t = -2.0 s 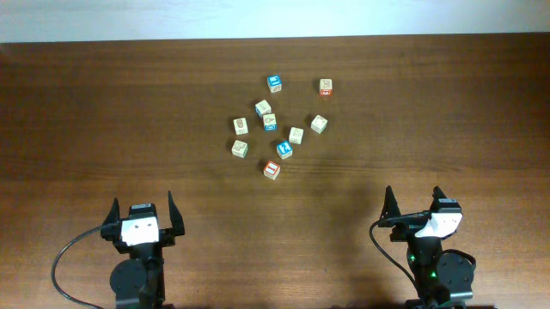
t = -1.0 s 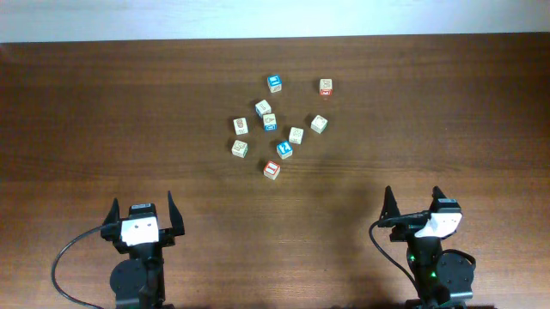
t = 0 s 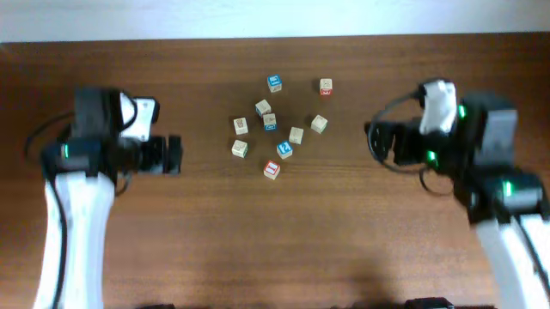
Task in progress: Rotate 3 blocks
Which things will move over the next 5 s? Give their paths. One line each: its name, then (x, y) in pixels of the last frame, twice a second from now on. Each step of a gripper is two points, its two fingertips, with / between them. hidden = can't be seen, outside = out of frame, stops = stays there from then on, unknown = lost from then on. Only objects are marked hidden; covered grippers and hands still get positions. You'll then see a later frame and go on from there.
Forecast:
red letter block: (272, 170) (272, 170) (272, 172) (281, 174) (290, 176) (297, 178) stops
blue number 2 block: (284, 149) hidden hidden hidden hidden (284, 149) (283, 156) (281, 172) (283, 179) stops
robot's left gripper: (136, 151)/(181, 153) (142, 137)/(185, 132) (110, 148)/(152, 130) stops
robot's right gripper: (367, 130)/(409, 125) (267, 159)/(293, 163) (268, 166)/(280, 168) (277, 176)/(290, 175) (289, 178)/(304, 177) (273, 146)/(293, 138) (280, 148)/(289, 146) (273, 175)/(282, 175) (278, 171)/(289, 170) (272, 153)/(288, 152) (288, 114)/(308, 116)

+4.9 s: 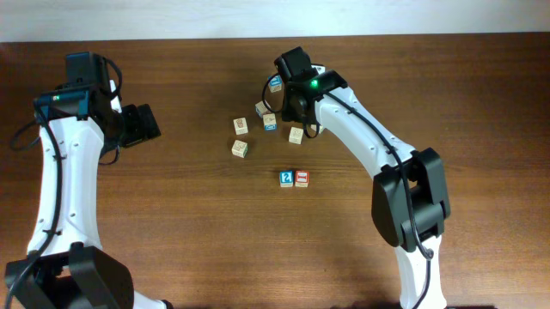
red letter block: (302, 179) (302, 179) (301, 179) (300, 181) (300, 182) (300, 182) hidden hidden hidden (298, 179) (284, 182)
blue number 2 block: (286, 179) (286, 179) (286, 179) (286, 179) (286, 179) (286, 179) (286, 179) (286, 179) (286, 179) (284, 179) (272, 182)
cream picture block: (296, 136) (302, 146) (307, 157) (312, 167) (316, 176) hidden hidden hidden hidden (312, 177) (297, 181)
robot's left gripper: (110, 149)/(153, 131) (110, 149)/(153, 131) (110, 149)/(153, 131) (110, 149)/(153, 131) (110, 148)/(153, 131) (109, 148)/(152, 131) (109, 148)/(152, 131) (109, 148)/(152, 131) (109, 148)/(152, 131) (109, 148)/(152, 131) (125, 146)/(167, 129)
robot's right gripper: (291, 109)/(312, 111) (292, 130)/(303, 131) (312, 160)/(322, 159) (308, 173)/(322, 172) (324, 134)/(341, 134) (306, 187)/(306, 187) (300, 194)/(300, 194) (303, 191)/(304, 191) (334, 167)/(334, 167) (321, 170)/(321, 170) (305, 175)/(305, 175)

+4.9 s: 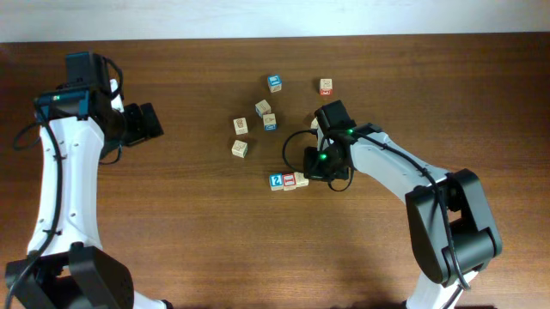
robot's left gripper: (115, 147)/(157, 130) (220, 170)/(234, 169) (247, 167)/(247, 167) (261, 164)/(261, 164) (264, 171)/(264, 171) (266, 169)/(266, 169) (270, 169)/(270, 169) (190, 137)/(190, 137) (171, 133)/(175, 132) stops
robot's right gripper: (308, 173)/(308, 173) (301, 184)/(301, 184) (305, 175)/(305, 175) (313, 174)/(313, 174) (313, 174)/(314, 174) (313, 174)/(314, 174) (313, 174)/(314, 174) (281, 198)/(294, 198) (279, 194)/(289, 195) (271, 198)/(282, 199) (270, 195)/(281, 196)

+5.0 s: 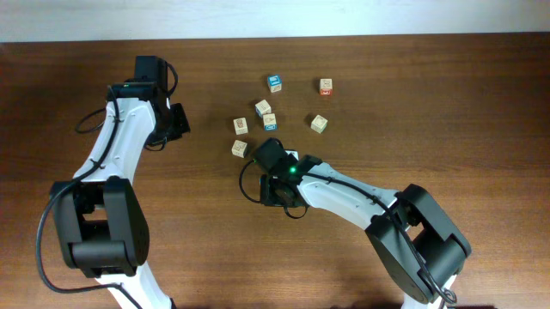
robot's left gripper: (171, 134)/(175, 133) (193, 156)/(193, 156) (248, 180)/(248, 180) (256, 173)/(256, 173) (213, 166)/(214, 166) (202, 165)/(203, 164) (168, 168)/(169, 167) (168, 169)/(170, 168) (168, 169)/(170, 168) (174, 169)/(174, 169) (232, 173)/(232, 173)
robot's right gripper: (270, 195)/(281, 196) (304, 178)/(313, 178) (304, 185)/(307, 185) (303, 187)/(306, 187) (279, 164)/(283, 163) (253, 158)/(257, 157) (257, 179)/(258, 179) (287, 151)/(293, 149) (288, 170)/(293, 168) (289, 152)/(302, 148) (304, 182)/(305, 182)

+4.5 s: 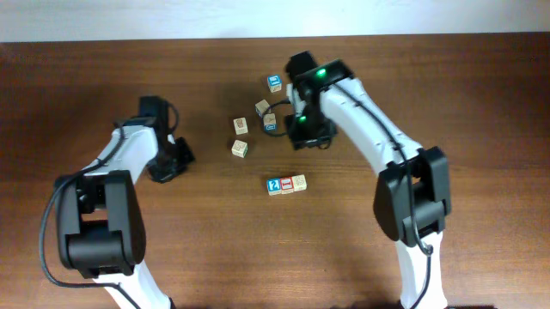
red letter block: (286, 185) (278, 187) (271, 188) stops
blue number 2 block: (273, 186) (265, 187) (258, 188) stops
cream picture block: (299, 183) (291, 185) (284, 187) stops
robot's left gripper: (180, 169)/(180, 169) (232, 173)/(232, 173) (230, 173)/(230, 173) (233, 166)/(233, 166) (242, 180)/(242, 180) (245, 181)/(245, 181) (248, 185)/(248, 185) stops
robot's right gripper: (294, 147)/(306, 144) (303, 183)/(304, 183) (291, 188)/(291, 188) (319, 164)/(319, 164) (300, 177)/(301, 177) (303, 180)/(303, 180) (303, 180)/(303, 180) (304, 184)/(304, 184) (301, 187)/(301, 187) (294, 189)/(294, 189) (290, 189)/(290, 189)

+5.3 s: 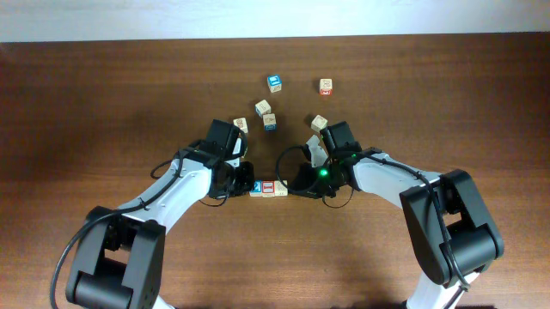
robot's left gripper: (247, 186)/(247, 186) (247, 186)/(247, 186) (246, 186)/(246, 186) (246, 189)/(246, 189) (208, 186)/(208, 186) (208, 186)/(208, 186) (208, 187)/(208, 187) (217, 188)/(217, 188) (218, 183)/(218, 183) (244, 182)/(244, 182) (246, 186)/(246, 186)
robot's right gripper: (289, 190)/(289, 190) (288, 189)/(288, 189) (288, 187)/(288, 187) (291, 194)/(296, 194) (278, 215)/(286, 214) (272, 200)/(280, 199) (271, 198)/(278, 197) (297, 178)/(298, 178) (288, 189)/(288, 189) stops

